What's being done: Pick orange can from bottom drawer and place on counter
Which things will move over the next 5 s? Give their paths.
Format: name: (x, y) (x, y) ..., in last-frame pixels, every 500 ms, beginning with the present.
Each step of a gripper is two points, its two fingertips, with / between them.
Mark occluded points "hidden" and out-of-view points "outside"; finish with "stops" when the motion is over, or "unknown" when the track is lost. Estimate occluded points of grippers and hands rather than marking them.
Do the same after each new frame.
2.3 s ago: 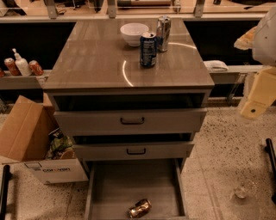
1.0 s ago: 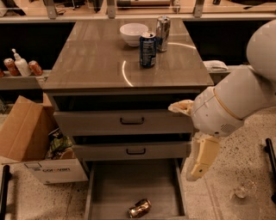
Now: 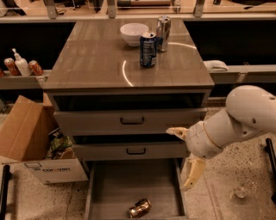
robot gripper: (166, 131)/(184, 190) (165, 139)/(179, 194) (165, 147)/(177, 198) (165, 155)/(175, 202) (161, 163)/(172, 206) (158, 168)/(169, 208) (155, 169)/(167, 208) (152, 170)/(163, 208) (149, 172)/(160, 208) (145, 174)/(155, 209) (144, 176)/(153, 211)

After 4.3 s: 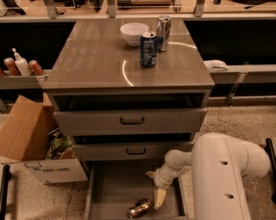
orange can: (140, 209) (140, 209) (140, 209) (140, 209) (140, 209) (140, 209) (139, 208) (137, 205) (137, 204) (138, 204) (142, 201)
robot gripper: (146, 173)/(156, 208) (144, 175)/(154, 210) (143, 176)/(151, 212) (140, 177)/(149, 213) (137, 180)/(147, 215) (134, 182)/(145, 216) (131, 189)/(140, 215) (130, 197)/(135, 212) (130, 199)/(134, 210) (131, 198)/(136, 210) (137, 195)/(141, 207)

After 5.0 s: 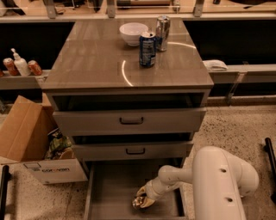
orange can: (142, 201) (151, 194) (156, 190) (158, 186) (156, 179) (155, 172) (154, 170) (153, 170) (155, 166) (157, 161) (162, 158)
robot gripper: (137, 195)/(141, 207) (147, 188)/(152, 200) (153, 184)/(158, 196) (155, 180)/(160, 193) (152, 174)/(159, 185) (150, 168)/(158, 178) (149, 166)/(158, 176) (149, 165)/(158, 176) (151, 161)/(160, 173) (155, 156)/(163, 168) (160, 153)/(167, 166)

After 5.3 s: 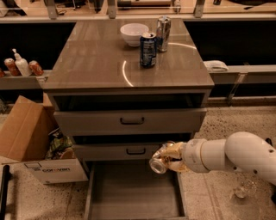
orange can: (163, 158) (176, 143) (184, 130) (190, 119) (197, 102) (194, 82) (184, 67) (176, 65) (170, 62) (164, 60) (160, 67)
robot gripper: (162, 153)/(169, 166) (174, 140)/(182, 153) (182, 128)/(191, 141) (188, 117)/(198, 129) (195, 99)/(204, 112) (193, 77)/(202, 91) (182, 62)/(193, 75) (173, 58)/(183, 71) (165, 55)/(177, 67) (158, 47)/(176, 65) (152, 34)/(186, 72)

